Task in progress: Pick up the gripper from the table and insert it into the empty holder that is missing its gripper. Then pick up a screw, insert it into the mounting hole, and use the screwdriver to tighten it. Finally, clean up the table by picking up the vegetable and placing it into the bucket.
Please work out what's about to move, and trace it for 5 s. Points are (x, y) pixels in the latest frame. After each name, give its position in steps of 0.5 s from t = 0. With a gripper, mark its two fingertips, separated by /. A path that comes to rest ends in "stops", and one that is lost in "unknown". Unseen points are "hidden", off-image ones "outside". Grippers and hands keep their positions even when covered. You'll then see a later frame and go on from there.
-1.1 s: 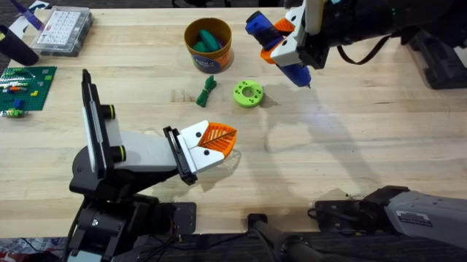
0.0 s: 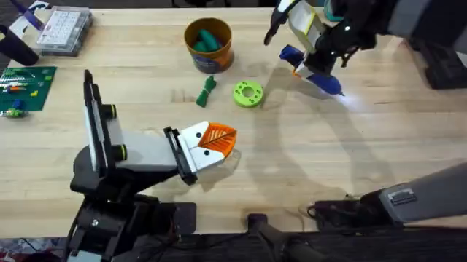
robot's left gripper: (237, 133)/(237, 133) (236, 134)/(236, 134) (236, 134)/(236, 134) (227, 115)/(247, 152) (205, 92)/(234, 115) (178, 74)/(216, 85) (167, 57)/(206, 65) (174, 71)/(208, 79) (190, 79)/(218, 87) (196, 87)/(212, 92) (205, 91)/(205, 91)
robot's right gripper: (299, 67)/(300, 65) (300, 77)/(300, 77) (300, 77)/(300, 77) (296, 90)/(306, 63) (308, 64)/(333, 32) (332, 27)/outside (337, 63)/(382, 39) (333, 69)/(375, 47) stops

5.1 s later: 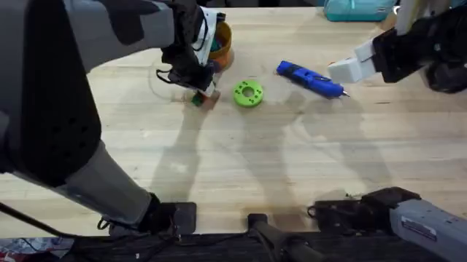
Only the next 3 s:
green toy vegetable bundle: (203, 90) (202, 68) (202, 45) (201, 27) (199, 26) (190, 44) (193, 124)
robot's left gripper: (205, 93)/(205, 93) (200, 51)/(200, 51) (198, 26)/(198, 26) stops

